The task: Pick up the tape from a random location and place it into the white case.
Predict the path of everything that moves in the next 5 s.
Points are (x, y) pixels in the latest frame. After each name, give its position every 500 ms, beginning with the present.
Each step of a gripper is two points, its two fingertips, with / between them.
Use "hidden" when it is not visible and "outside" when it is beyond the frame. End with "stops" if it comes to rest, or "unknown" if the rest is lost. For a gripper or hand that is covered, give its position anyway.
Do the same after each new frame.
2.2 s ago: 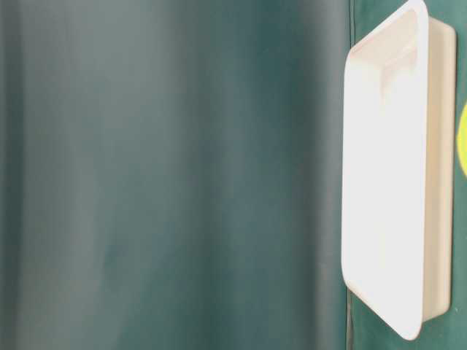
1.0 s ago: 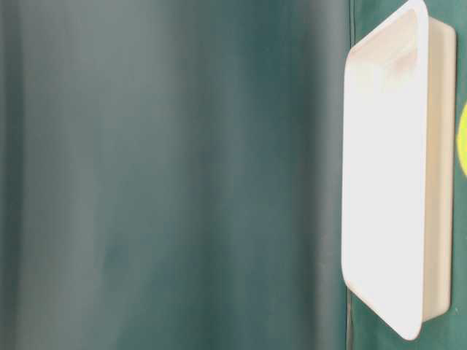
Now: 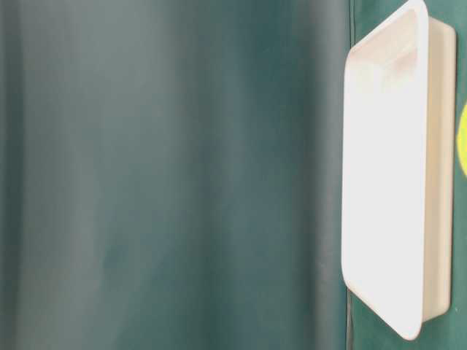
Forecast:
left gripper: outside outside (82, 325)/(87, 327) (82, 317)/(88, 320) (175, 309)/(179, 312) (249, 322)/(251, 325) (260, 322)/(262, 326) (318, 311)/(320, 315) outside outside outside

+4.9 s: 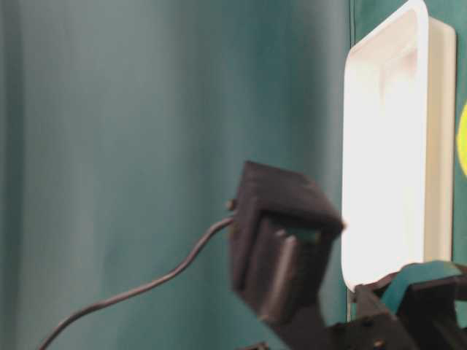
teal tape roll: hidden hidden hidden hidden (436, 349) (303, 349) (139, 349) (115, 349) (121, 349) (156, 338) (193, 316)
left gripper: outside outside outside outside (445, 349)/(449, 349) (318, 349)/(321, 349) (160, 349)/(164, 349) (136, 349)/(139, 349) (138, 349)/(142, 349) (184, 324)/(183, 347) (210, 309)/(210, 318)

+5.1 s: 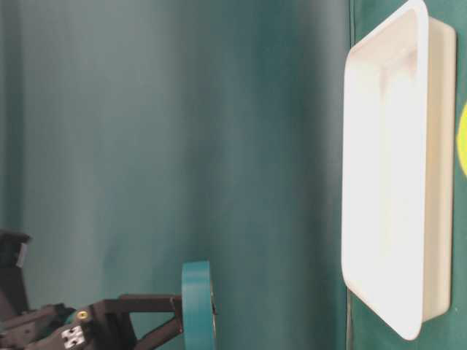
teal tape roll: (199, 311) (214, 333) (214, 283) (213, 211) (214, 178) (215, 176) (229, 177) (283, 170) (345, 166) (377, 170) (397, 173)
left gripper: (214, 307)/(214, 312) (223, 340)/(220, 335) (222, 287)/(219, 283) (220, 213)/(217, 210) (221, 180)/(218, 177) (222, 177)/(219, 174) (236, 180)/(233, 177) (290, 174)/(287, 171) (353, 170)/(350, 167) (379, 173)/(376, 170) (390, 175)/(389, 173)

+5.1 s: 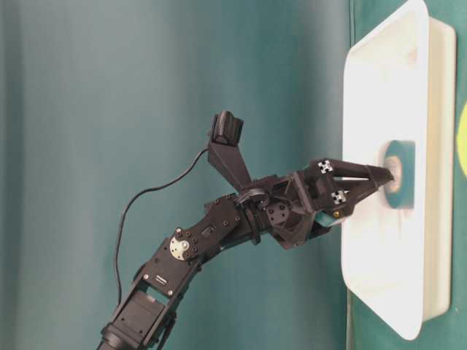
left gripper: (393, 176)/(392, 174) (400, 170)/(398, 168) (320, 167)/(318, 165) (332, 147)/(332, 148) (336, 140)/(338, 143) (292, 200)/(295, 206) (222, 287)/(231, 308) outside outside outside outside

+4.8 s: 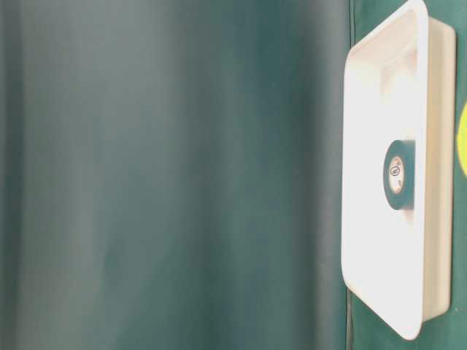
right gripper: outside outside (205, 29)/(219, 6) (205, 77)/(221, 48) (218, 129)/(236, 111) (268, 120)/(293, 98) (319, 110)/(350, 86) (330, 109)/(362, 84) (331, 110)/(363, 85) (352, 113)/(390, 90) (418, 126)/(456, 104)

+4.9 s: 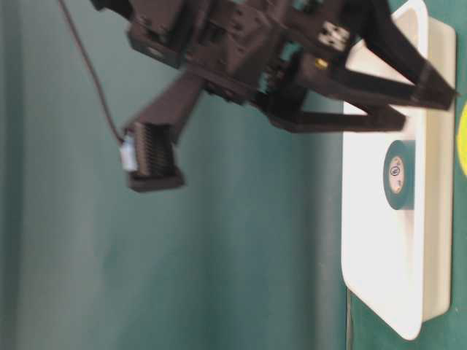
yellow tape roll: (466, 139) (466, 139) (466, 139) (466, 139) (465, 140) (413, 142) (338, 132) (263, 122) (262, 120) stops
right gripper: (404, 123)/(452, 101) (466, 136)/(466, 117) (466, 142)/(466, 126) (466, 143)/(466, 136) (466, 141)/(466, 133) (428, 144)/(447, 135) (347, 135)/(364, 126) (267, 125)/(281, 116) stops

